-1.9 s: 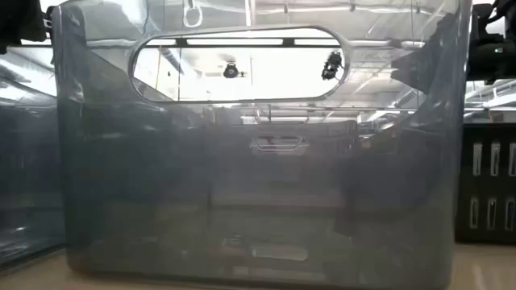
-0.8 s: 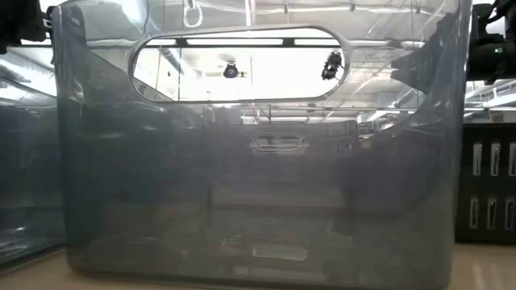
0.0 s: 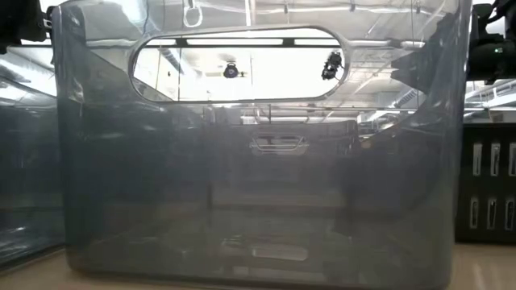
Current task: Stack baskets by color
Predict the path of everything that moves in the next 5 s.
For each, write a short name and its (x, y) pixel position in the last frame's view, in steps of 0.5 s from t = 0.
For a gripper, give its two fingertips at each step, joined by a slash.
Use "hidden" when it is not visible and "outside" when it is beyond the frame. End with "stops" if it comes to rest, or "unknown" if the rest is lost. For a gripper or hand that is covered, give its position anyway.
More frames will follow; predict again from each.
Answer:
robot's right gripper: (391, 65)/(390, 75) (391, 65)/(390, 75) (391, 65)/(390, 75) (393, 43)/(391, 56) (392, 29)/(387, 41) (375, 34)/(374, 43) (337, 75)/(340, 82) (312, 64)/(313, 74) (279, 66)/(279, 78) (262, 85)/(265, 93) (309, 101)/(314, 102)

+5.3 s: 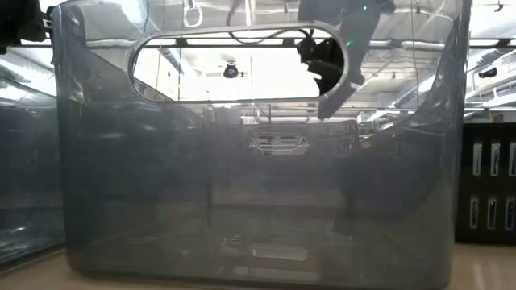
clear plastic basket: (286, 172) (286, 172) (286, 172) (286, 172) (286, 172) (296, 137) (305, 102) (293, 78) (281, 106) (281, 147) (282, 166)
robot's right gripper: (322, 116)/(328, 116) (339, 127)/(346, 127) (345, 150)/(350, 148) (348, 152)/(351, 152) (354, 151)/(355, 151) (353, 114)/(353, 114) (322, 68)/(322, 68) (294, 48)/(294, 48) (278, 81)/(278, 81) (294, 101)/(294, 102) (294, 100)/(295, 101)

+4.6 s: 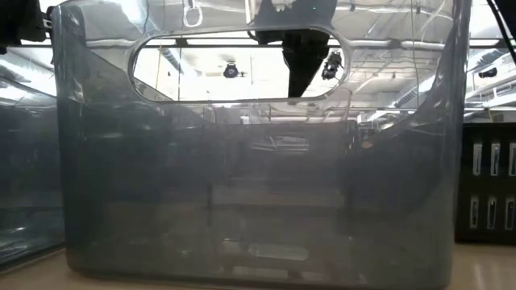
clear plastic basket: (282, 153) (282, 169) stops
clear plastic basket: (181, 161) (181, 161) (181, 161) (181, 161) (181, 161) (181, 161) (181, 161) (181, 161) (181, 161) (181, 158) (181, 136)
robot's left gripper: outside outside outside outside (111, 49)/(109, 47) (126, 55)/(120, 46) (151, 68)/(139, 51) (157, 101)/(146, 93) (150, 137)/(140, 135) (136, 157)/(134, 157) (141, 125)/(141, 125)
robot's right gripper: (294, 102)/(294, 102) (296, 91)/(297, 94) (320, 15)/(320, 23) (355, 13)/(350, 26) (385, 20)/(376, 36) (395, 12)/(385, 27) (401, 9)/(391, 24) stops

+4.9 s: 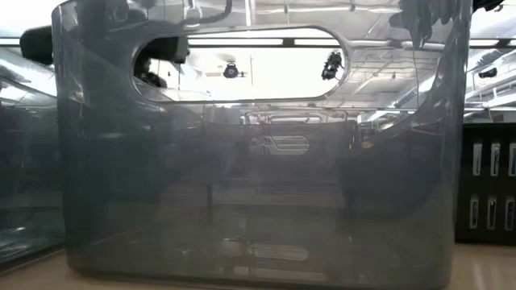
clear plastic basket: (177, 143) (194, 106) (211, 69) (238, 82) (267, 109) (277, 144) (280, 160) stops
robot's left gripper: (137, 136)/(137, 136) (159, 96)/(159, 96) (207, 65)/(207, 65) (275, 57)/(275, 57) (283, 100)/(283, 100) (281, 100)/(281, 99) (244, 50)/(239, 43) (63, 50)/(39, 35) outside outside outside
robot's right gripper: (400, 8)/(390, 23) (399, 12)/(389, 27) (398, 14)/(388, 28) (398, 14)/(388, 28) (400, 14)/(389, 28) (399, 13)/(389, 28) (400, 19)/(390, 33) (397, 22)/(387, 37) (390, 16)/(379, 31) (393, 19)/(381, 34) (394, 20)/(381, 35)

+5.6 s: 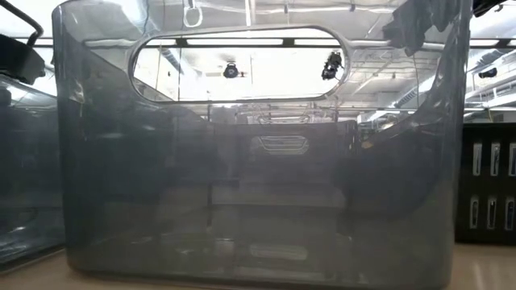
gray translucent basket: (260, 139) (310, 140) (340, 140) (340, 140) (340, 140) (340, 140) (343, 141) (349, 142) (355, 143) stops
gray translucent basket: (32, 171) (55, 155) (69, 145) (69, 145) (64, 143) (66, 141) (76, 143) (90, 149) (101, 154) stops
robot's left gripper: outside outside outside (95, 12)/(94, 12) (93, 51)/(88, 47) (140, 62)/(128, 43) (200, 69)/(202, 50) (232, 75)/(235, 61) (211, 79)/(215, 62) (243, 77)/(238, 63) (216, 88)/(211, 81)

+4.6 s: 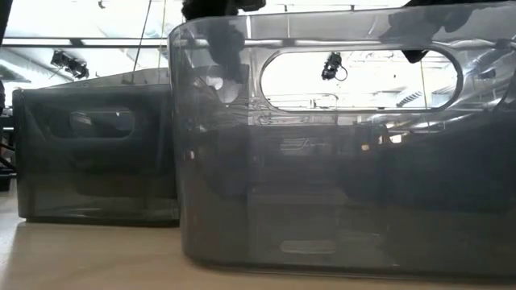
gray translucent basket: (101, 154) (101, 154) (81, 151) stops
gray translucent basket: (141, 133) (141, 133) (94, 39) (85, 63) (83, 105) (83, 113) (82, 118) stops
robot's left gripper: (240, 76)/(234, 62) (206, 99)/(201, 95) (177, 97)/(176, 96) (189, 110)/(188, 109) (179, 127)/(173, 123) (181, 116)/(164, 114) (230, 60)/(227, 51) (293, 18)/(299, 1) (341, 55)/(349, 41) (375, 21)/(385, 4) (384, 26)/(394, 10)
robot's right gripper: (388, 26)/(378, 42) (393, 23)/(382, 41) (395, 24)/(383, 41) (394, 23)/(382, 41) (396, 22)/(384, 40) (396, 22)/(384, 40) (400, 31)/(387, 49) (415, 2)/(399, 20) (421, 2)/(405, 19) (439, 27)/(422, 42) (450, 31)/(430, 46)

